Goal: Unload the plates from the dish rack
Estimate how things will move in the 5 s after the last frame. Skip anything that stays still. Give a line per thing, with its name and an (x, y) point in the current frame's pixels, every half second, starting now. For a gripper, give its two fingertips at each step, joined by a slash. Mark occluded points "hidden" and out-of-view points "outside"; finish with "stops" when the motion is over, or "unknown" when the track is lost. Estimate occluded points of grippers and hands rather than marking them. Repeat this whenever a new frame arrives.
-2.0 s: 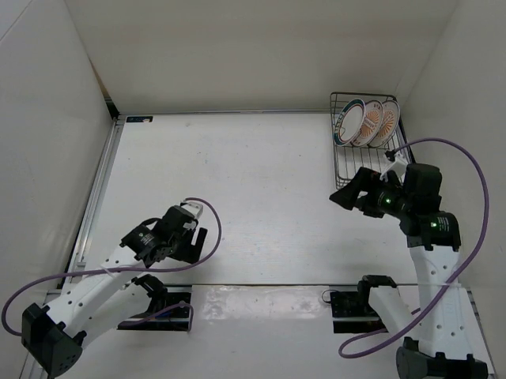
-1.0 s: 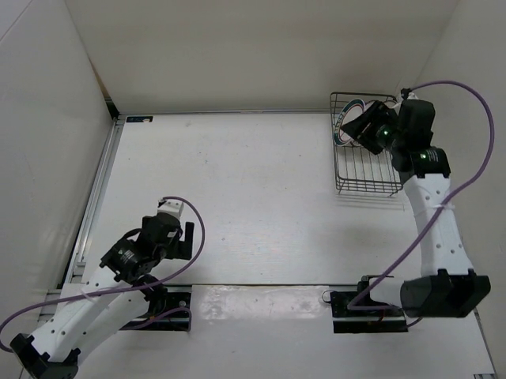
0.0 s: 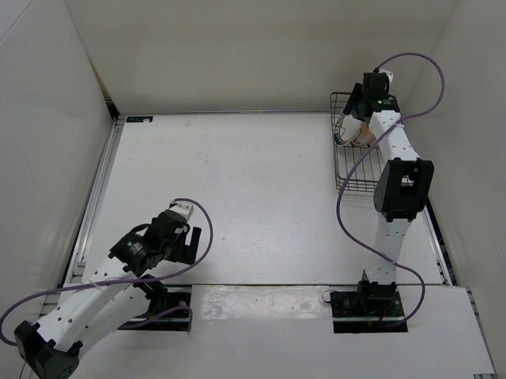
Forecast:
green-rimmed white plate: (349, 122) (349, 122) (352, 128) (330, 142) (258, 174) (236, 176) (239, 180) (241, 179) (242, 181) (245, 183) (248, 187)
robot's right gripper: (351, 112)/(367, 118) (354, 127)/(358, 128) (361, 133)/(361, 133) (357, 116)/(357, 116) (265, 192)/(265, 192) (245, 183)/(245, 183) (253, 182)/(253, 182) (253, 180)/(253, 180) (256, 182)/(256, 182) (257, 185)/(259, 186) (256, 187)/(275, 193)

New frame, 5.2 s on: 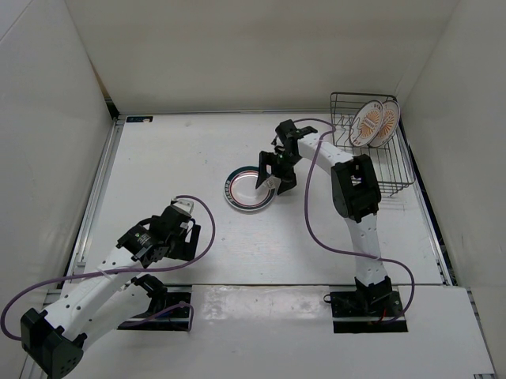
orange sunburst plate: (367, 123) (367, 123) (367, 123) (367, 123) (366, 123) (371, 124) (371, 128) (347, 155) (305, 209) (293, 231) (294, 242)
robot's right gripper: (257, 188)/(277, 194) (279, 165)/(302, 165) (351, 106)/(376, 113) (370, 117)/(388, 124) (373, 133)/(379, 136) (375, 137)/(375, 137) (393, 129)/(393, 129) (335, 177)/(335, 177) (316, 233)/(316, 233) (304, 251)/(304, 251) (304, 260)/(308, 264)

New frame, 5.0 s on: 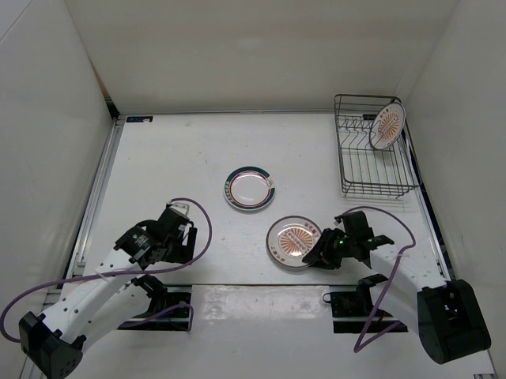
orange sunburst plate: (387, 126) (387, 126) (387, 126) (387, 126) (387, 126) (388, 126) (389, 126) (389, 126) (389, 127) (392, 126) (366, 138)
robot's right gripper: (304, 260)/(308, 264) (310, 255)/(316, 259) (355, 168)/(382, 179) (396, 118)/(413, 130) (387, 130)/(399, 135) (390, 135)/(396, 138) (388, 138)/(400, 144) (397, 132)/(401, 135) (400, 134)/(401, 135) (404, 137)/(404, 137) (415, 123)/(415, 123)

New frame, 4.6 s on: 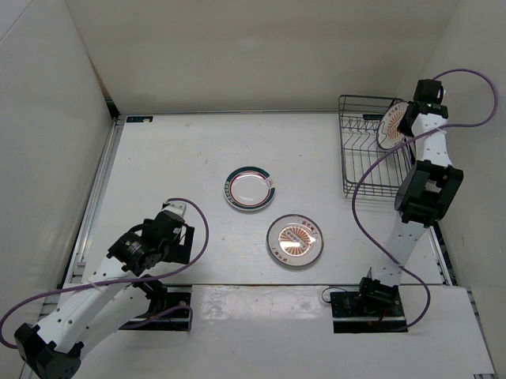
orange sunburst plate: (395, 126) (353, 143) (312, 207) (297, 240) (296, 245) (296, 246) (296, 245) (295, 243) stops
robot's right gripper: (408, 134)/(408, 134) (393, 142)/(393, 142) (330, 213)/(330, 213) (320, 247)/(320, 247) (317, 252)/(322, 257) (328, 252)/(330, 254) (324, 261)/(324, 261) (319, 259)/(319, 259) (323, 256)/(323, 256) (325, 241)/(333, 246) (327, 237)/(338, 244)

